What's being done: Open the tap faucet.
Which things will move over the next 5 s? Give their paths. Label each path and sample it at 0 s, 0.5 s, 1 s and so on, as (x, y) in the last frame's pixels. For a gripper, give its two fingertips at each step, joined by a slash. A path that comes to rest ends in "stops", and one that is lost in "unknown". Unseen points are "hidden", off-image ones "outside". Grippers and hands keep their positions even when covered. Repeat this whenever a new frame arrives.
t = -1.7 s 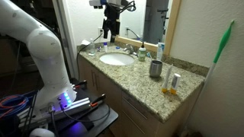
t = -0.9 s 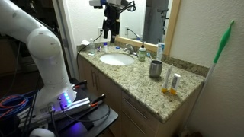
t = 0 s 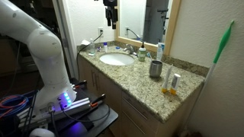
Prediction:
gripper: (115, 29)/(110, 26) (116, 26)/(110, 26) (119, 17)/(112, 19) (121, 17)/(114, 19) (126, 14)/(120, 17) (122, 17)/(115, 17) (122, 20)/(115, 20) (123, 29)/(116, 28) (124, 33)/(118, 32) (125, 40)/(120, 39) (127, 42)/(122, 40)

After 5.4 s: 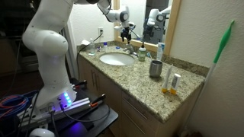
gripper: (128, 44)/(123, 42) (130, 46)/(125, 44) (129, 46)/(127, 45) (129, 46)/(127, 45) (132, 36)/(131, 35) (126, 36)/(122, 34) (126, 44)/(121, 42) (127, 45)/(123, 43) (127, 44)/(123, 42) (129, 44)/(125, 42) (130, 44)/(125, 42)

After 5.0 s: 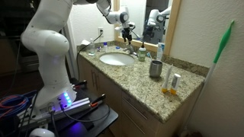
gripper: (130, 44)/(125, 42) (132, 40)/(127, 37) (132, 43)/(127, 41) (130, 48)/(126, 45) (129, 48)/(127, 46) (130, 48)/(129, 47) (130, 47)/(129, 47) (130, 47)/(129, 46) (126, 42)/(124, 40) (125, 41)/(121, 38) (128, 46)/(124, 43)

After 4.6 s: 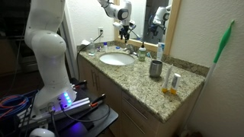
gripper: (126, 43)/(122, 40) (129, 46)/(125, 43) (130, 46)/(128, 45) (129, 46)/(128, 45) (130, 45)/(129, 44) (129, 44)/(128, 42) (125, 39)/(121, 34) (127, 44)/(123, 40) (129, 47)/(126, 44) (129, 47)/(127, 45) (129, 46)/(128, 45)

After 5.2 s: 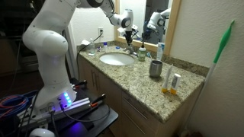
gripper: (129, 45)/(128, 44) (128, 38)/(127, 37) (127, 41)/(124, 38) (129, 46)/(125, 42) (130, 47)/(128, 45) (129, 46)/(128, 45) (129, 45)/(128, 44) (128, 39)/(127, 37) (129, 42)/(125, 39) (129, 45)/(125, 42) (129, 46)/(127, 44)

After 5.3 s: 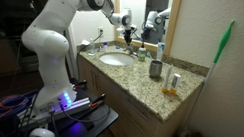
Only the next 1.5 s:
gripper: (128, 45)/(127, 45) (129, 45)/(128, 44) (130, 43)/(129, 42) (131, 36)/(129, 34)

